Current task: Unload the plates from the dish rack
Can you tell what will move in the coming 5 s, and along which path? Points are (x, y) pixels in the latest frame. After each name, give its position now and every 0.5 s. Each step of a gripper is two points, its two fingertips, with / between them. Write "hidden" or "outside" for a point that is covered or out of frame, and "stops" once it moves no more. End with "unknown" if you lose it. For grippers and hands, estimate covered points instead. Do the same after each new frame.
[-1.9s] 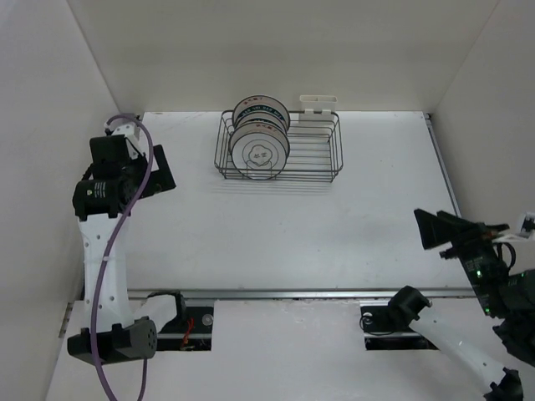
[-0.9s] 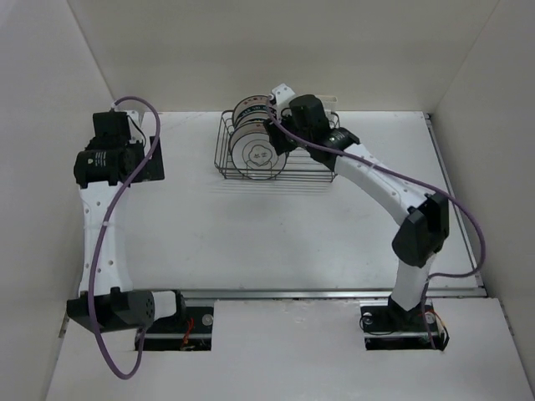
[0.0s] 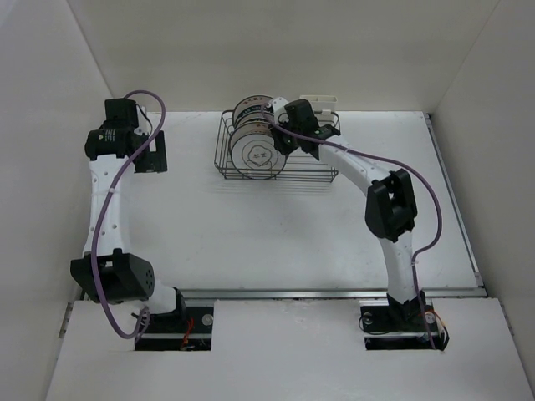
white plate with thin dark rim: (258, 156) (269, 122) (283, 143) (285, 227) (288, 234) stops
orange sunburst plate: (259, 147) (258, 147) (258, 147) (258, 147) (258, 147) (261, 144) (265, 134) (245, 123) (206, 180) (199, 228) (198, 227)
robot's left gripper: (121, 172)/(159, 170) (121, 173)/(160, 172) (168, 142)/(201, 150) (218, 129)/(244, 140) (228, 130)/(248, 139) (239, 133)/(244, 136) (241, 131)/(244, 133) (224, 110)/(226, 110) (178, 171)/(180, 171) (172, 216)/(175, 216) (169, 218)/(174, 218)
robot's right gripper: (276, 147)/(278, 145) (279, 135)/(279, 135) (316, 122)/(316, 122) (307, 226)/(307, 226) (309, 227)/(323, 230) (314, 210)/(332, 211) (315, 211)/(334, 212) (313, 204)/(331, 205) (319, 137)/(340, 141) (338, 132)/(355, 138) (341, 147)/(343, 147)

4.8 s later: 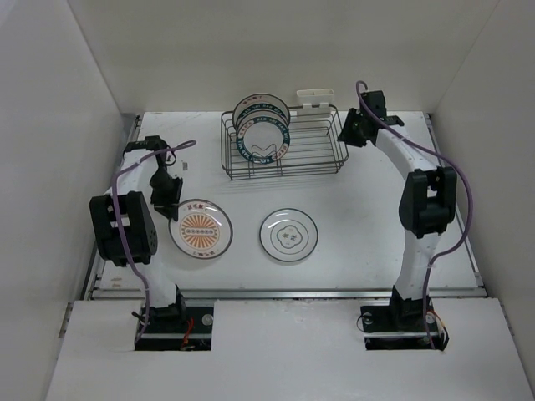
robot's left gripper: (173, 219)/(177, 219) (164, 214)/(171, 215) (164, 215)/(171, 215) (170, 224)/(176, 225) (170, 226)/(177, 226) (169, 215)/(177, 215) (166, 204)/(174, 205) stops
robot's right gripper: (339, 139)/(345, 142) (341, 147)/(342, 148) (339, 152)/(340, 152) (338, 153)/(339, 154) (335, 154)/(342, 157) (304, 121)/(325, 117) (277, 133)/(284, 129) (274, 134)/(279, 132) (278, 129)/(289, 124) (277, 133)/(283, 130) (279, 134)/(280, 133)

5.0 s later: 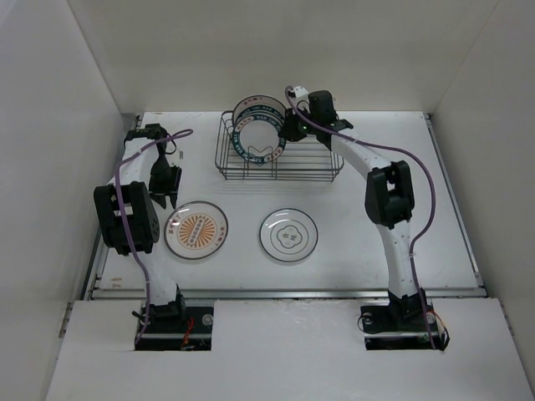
green-rimmed plate: (258, 139) (264, 120) (273, 132) (290, 227) (293, 231) (291, 233) stops
robot's left gripper: (167, 207)/(175, 207) (167, 207)/(175, 207) (171, 173)/(179, 173) (209, 131)/(224, 135) (224, 125)/(243, 131) (234, 121)/(251, 128) (239, 126)/(247, 129) (238, 129)/(244, 131) (241, 127)/(244, 129) (245, 118)/(247, 119) (249, 121)/(251, 122)
robot's right gripper: (279, 134)/(280, 133) (287, 113)/(287, 112) (297, 129)/(298, 129) (313, 221)/(313, 221) (310, 222)/(319, 222) (320, 223)/(335, 222) (323, 218)/(339, 218) (323, 218)/(339, 217) (324, 213)/(337, 213) (321, 204)/(333, 203) (307, 170)/(320, 169)

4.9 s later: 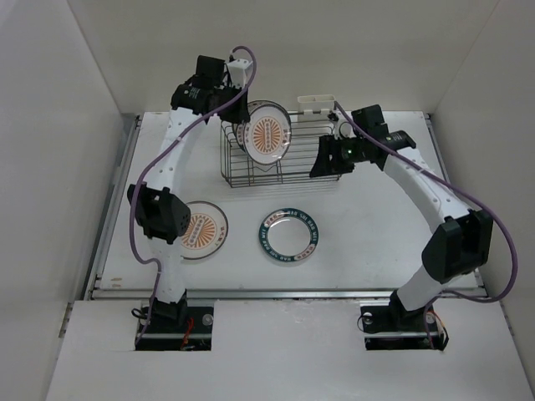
orange sunburst plate: (267, 134) (270, 146) (269, 147) (268, 149) (284, 182) (300, 233) (296, 232) (290, 233) (296, 230) stops
robot's left gripper: (249, 119)/(250, 119) (251, 130)/(252, 130) (251, 130)/(252, 130) (235, 125)/(258, 128) (204, 120)/(234, 117) (212, 155)/(228, 155) (222, 158)/(224, 158) (220, 153)/(223, 153) (217, 149)/(222, 149) (212, 141)/(223, 144) (220, 117)/(233, 121)
robot's right gripper: (310, 175)/(322, 173) (287, 147)/(302, 146) (284, 137)/(288, 137) (283, 140)/(283, 140) (300, 170)/(300, 170) (315, 221)/(315, 221) (306, 220)/(309, 219) (299, 224)/(308, 222) (302, 218)/(324, 212) (302, 219)/(324, 213) (300, 223)/(321, 217)

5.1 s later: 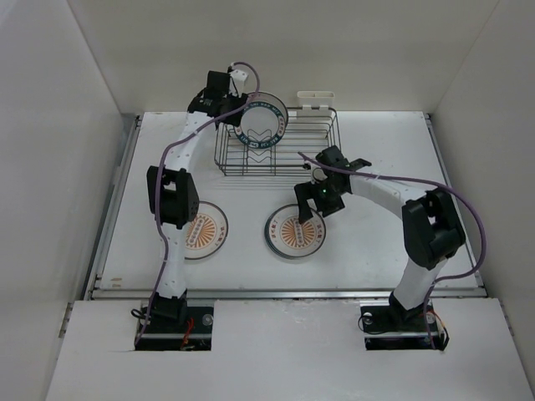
green-rimmed plate: (259, 125) (259, 125) (260, 124) (263, 120) (266, 110) (268, 108) (279, 166) (292, 222) (294, 228) stops
robot's left gripper: (225, 114)/(237, 119) (239, 107)/(251, 112) (240, 112)/(253, 118) (245, 115)/(247, 116) (242, 108)/(244, 109) (246, 101)/(248, 102) (265, 178)/(266, 178) (274, 208)/(277, 210) (273, 193)/(285, 203) (240, 141)/(261, 150) (216, 86)/(245, 96)
robot's right gripper: (300, 222)/(322, 216) (303, 210)/(326, 203) (304, 209)/(327, 202) (305, 211)/(329, 204) (305, 208)/(328, 201) (305, 192)/(329, 185) (343, 154)/(375, 156) (341, 170)/(371, 173) (339, 137)/(368, 144) (332, 123)/(357, 128) (343, 134)/(347, 134)

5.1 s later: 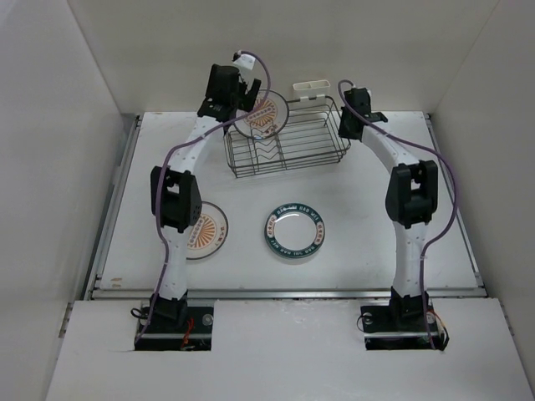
orange sunburst plate: (196, 230) (196, 230) (196, 230) (196, 230) (196, 230) (196, 230) (196, 230) (202, 231) (209, 233) (213, 235) (213, 235)
orange sunburst plate: (261, 114) (261, 113) (261, 114) (263, 110) (263, 99) (245, 118) (204, 195) (195, 220) (200, 230) (209, 235) (211, 235)
wire dish rack with white cutlery holder: (285, 134) (282, 135) (280, 136) (280, 139) (278, 144) (276, 145) stops
robot's left gripper: (218, 87)/(246, 97) (224, 95)/(250, 103) (242, 96)/(248, 98) (245, 108)/(247, 109) (244, 103)/(247, 104) (225, 93)/(227, 94) (186, 184)/(187, 185) (185, 208)/(187, 209) (182, 215)/(188, 219) (186, 211)/(195, 219) (169, 187)/(191, 194)
robot's right gripper: (344, 135)/(346, 135) (339, 142)/(340, 142) (338, 146)/(338, 146) (339, 148)/(339, 148) (338, 148)/(338, 148) (336, 149)/(336, 149) (332, 154)/(332, 154) (330, 154)/(332, 155) (328, 156)/(331, 157) (328, 156)/(331, 157) (327, 144)/(347, 149)

